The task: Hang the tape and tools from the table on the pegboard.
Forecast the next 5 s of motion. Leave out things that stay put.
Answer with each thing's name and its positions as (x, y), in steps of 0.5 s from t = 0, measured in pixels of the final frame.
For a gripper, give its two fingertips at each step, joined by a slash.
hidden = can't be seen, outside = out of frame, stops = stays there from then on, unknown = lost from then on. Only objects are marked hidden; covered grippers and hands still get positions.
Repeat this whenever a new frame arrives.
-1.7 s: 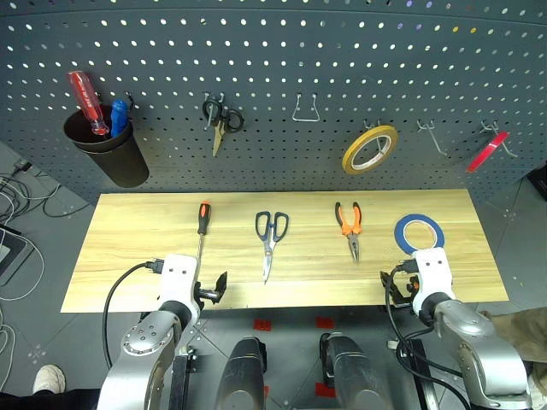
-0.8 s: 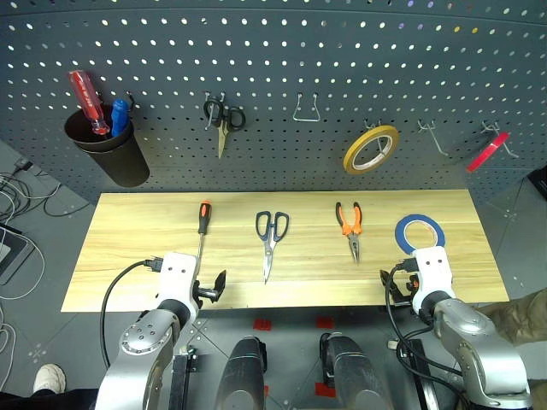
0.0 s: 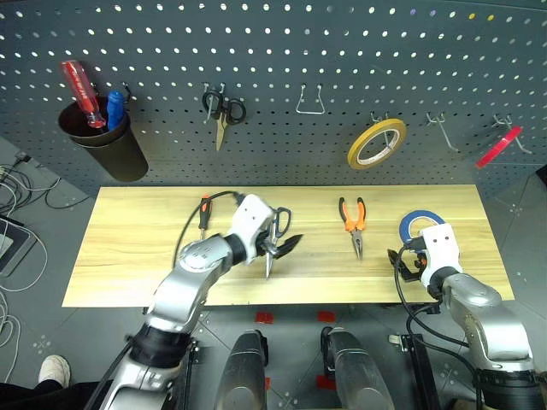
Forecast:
blue tape roll: (424, 231) (422, 223) (421, 217) (425, 218) (429, 219) (438, 193) (444, 162) (427, 165) (411, 164) (412, 155) (423, 145)
orange-handled pliers: (355, 225) (353, 219) (352, 214) (353, 214) (353, 214) (349, 229) (348, 236) (348, 238) (347, 238) (348, 234) (350, 226)
blue-handled scissors: (273, 237) (269, 233) (267, 231) (267, 230) (267, 229) (268, 243) (269, 250) (269, 252) (269, 253) (269, 248) (269, 240)
orange and black screwdriver: (203, 228) (197, 224) (192, 220) (193, 220) (194, 220) (200, 234) (204, 242) (205, 244) (205, 245) (203, 241) (200, 232)
left gripper: (263, 209)/(303, 235) (314, 206)/(338, 238) (354, 204)/(366, 239) (350, 209)/(362, 244) (345, 213)/(359, 249) (350, 194)/(369, 231) (358, 179)/(380, 216) (357, 179)/(380, 214) (332, 203)/(352, 237) (290, 238)/(310, 268) (269, 237)/(295, 265)
right gripper: (388, 249)/(438, 248) (387, 238)/(434, 235) (385, 225)/(431, 223) (392, 228)/(421, 225) (399, 230)/(411, 228) (401, 206)/(413, 201) (404, 176)/(418, 171) (396, 182)/(420, 175) (378, 214)/(423, 208) (354, 240)/(401, 238) (340, 222)/(381, 220)

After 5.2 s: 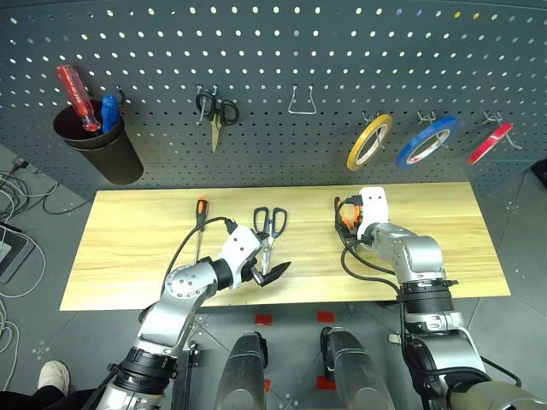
blue tape roll: (427, 142) (431, 140) (438, 140) (435, 147) (429, 164) (433, 177) (432, 177) (431, 177) (426, 168) (422, 160) (421, 150)
orange-handled pliers: (350, 224) (350, 217) (360, 224) (355, 195) (322, 121) (314, 79) (322, 87) (329, 122) (320, 115) (311, 107) (304, 96)
blue-handled scissors: (268, 237) (268, 233) (270, 233) (272, 237) (276, 248) (283, 251) (283, 251) (282, 251) (277, 248) (272, 246) (268, 241)
orange and black screwdriver: (199, 230) (197, 225) (200, 225) (202, 228) (210, 237) (218, 239) (218, 239) (218, 239) (212, 238) (206, 237) (201, 233)
left gripper: (263, 235)/(291, 262) (272, 222)/(297, 250) (279, 218)/(302, 246) (275, 206)/(302, 233) (257, 172)/(292, 195) (256, 148)/(294, 165) (262, 135)/(303, 154) (274, 133)/(311, 159) (261, 174)/(302, 190) (247, 214)/(292, 221) (235, 247)/(282, 247)
right gripper: (337, 217)/(374, 215) (340, 216)/(362, 214) (351, 223)/(368, 221) (343, 196)/(364, 190) (304, 124)/(334, 111) (292, 75)/(330, 62) (303, 84)/(337, 70) (301, 99)/(345, 84) (311, 159)/(346, 136) (322, 220)/(348, 189) (325, 268)/(344, 231)

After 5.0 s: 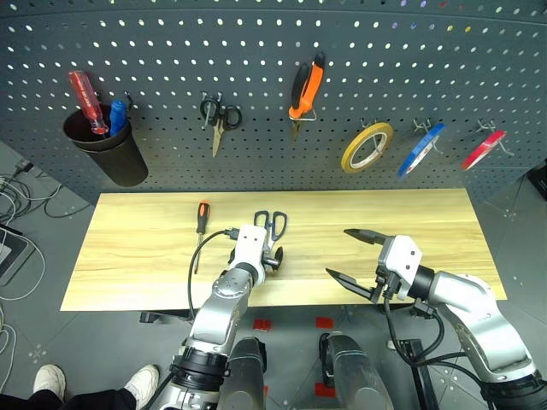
blue tape roll: (421, 150) (426, 145) (431, 140) (435, 138) (426, 159) (424, 167) (426, 169) (425, 169) (428, 163) (443, 142) (451, 131)
orange-handled pliers: (304, 96) (305, 88) (306, 81) (308, 77) (315, 104) (318, 116) (320, 118) (320, 117) (319, 108) (320, 76) (320, 60)
blue-handled scissors: (268, 241) (269, 233) (269, 225) (268, 215) (252, 185) (231, 155) (236, 162) (242, 157) (238, 142) (228, 117) (218, 101)
orange and black screwdriver: (201, 233) (199, 229) (198, 225) (197, 223) (207, 234) (212, 238) (213, 238) (213, 238) (210, 234) (202, 219) (198, 213)
left gripper: (235, 247)/(282, 247) (243, 241)/(276, 242) (251, 235)/(269, 237) (256, 226)/(262, 229) (239, 202)/(246, 204) (217, 177)/(227, 179) (224, 183)/(233, 185) (208, 196)/(237, 203) (178, 226)/(225, 227) (175, 212)/(215, 212) (185, 200)/(212, 200)
right gripper: (325, 268)/(344, 231) (321, 263)/(341, 225) (318, 257)/(339, 220) (315, 244)/(338, 208) (315, 214)/(347, 179) (314, 206)/(346, 172) (315, 205)/(348, 172) (315, 216)/(346, 184) (298, 234)/(324, 199) (278, 221)/(301, 185) (280, 218)/(304, 184)

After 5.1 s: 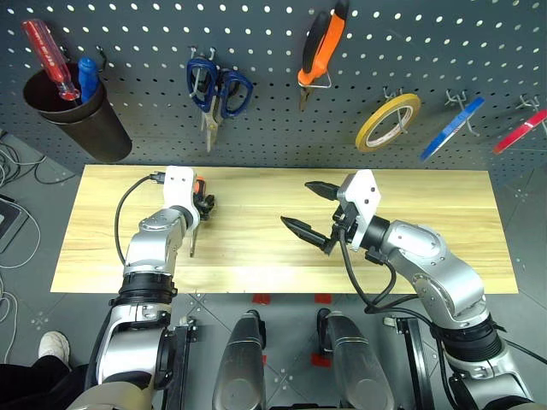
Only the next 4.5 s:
blue tape roll: (452, 129) (453, 127) (440, 146) (439, 167) (435, 174) stops
orange-handled pliers: (320, 56) (319, 55) (320, 83) (332, 108) (334, 117) (332, 118) (332, 118) (332, 119) (331, 120) (329, 122)
blue-handled scissors: (216, 98) (217, 97) (232, 120) (252, 137) (254, 143) (254, 143) (253, 144) (256, 144) stops
orange and black screwdriver: (197, 212) (200, 213) (201, 202) (151, 88) (129, 37) (127, 57) (136, 89) (150, 118) stops
left gripper: (187, 197)/(212, 197) (199, 200)/(208, 202) (201, 192)/(213, 196) (146, 78)/(160, 80) (121, 21)/(137, 22) (117, 44)/(134, 44) (106, 62)/(142, 64) (88, 67)/(155, 74) (142, 138)/(202, 143) (196, 209)/(249, 213)
right gripper: (280, 217)/(304, 184) (283, 215)/(307, 183) (298, 230)/(322, 198) (289, 179)/(321, 150) (275, 157)/(310, 129) (268, 163)/(302, 133) (268, 168)/(301, 137) (269, 169)/(302, 139) (308, 187)/(344, 165) (346, 206)/(386, 191)

